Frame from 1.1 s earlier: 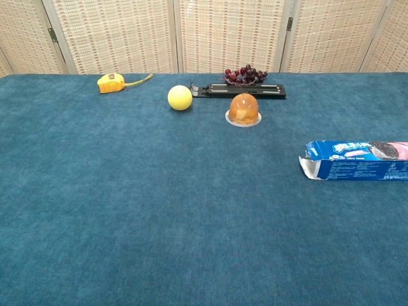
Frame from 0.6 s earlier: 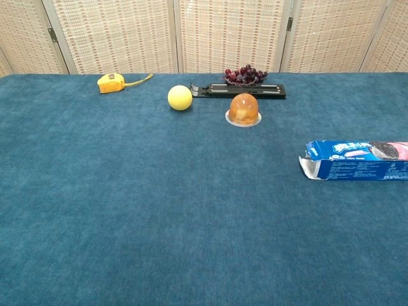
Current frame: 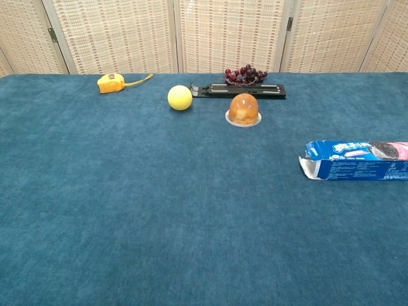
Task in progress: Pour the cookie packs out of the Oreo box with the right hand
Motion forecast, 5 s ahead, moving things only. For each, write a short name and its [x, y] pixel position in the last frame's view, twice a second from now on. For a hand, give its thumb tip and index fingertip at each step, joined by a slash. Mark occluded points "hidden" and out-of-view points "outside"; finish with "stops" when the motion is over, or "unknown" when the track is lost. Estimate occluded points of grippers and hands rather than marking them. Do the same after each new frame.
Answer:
blue Oreo box: [360, 160] [360, 160] [360, 160] [359, 157] [358, 146] [365, 132] [375, 109] [378, 72] [379, 71] [368, 108] [379, 189]
blue cookie pack: hidden hidden hidden hidden hidden hidden [332, 148] [324, 143] stops
blue cookie pack: hidden hidden hidden hidden hidden hidden hidden [301, 130] [251, 136] [247, 136] [247, 136]
right hand: outside [407, 139]/[404, 128] [407, 160]/[402, 141] [407, 160]/[405, 138] [407, 141]/[405, 115] [407, 119]/[404, 92] outside outside outside outside outside

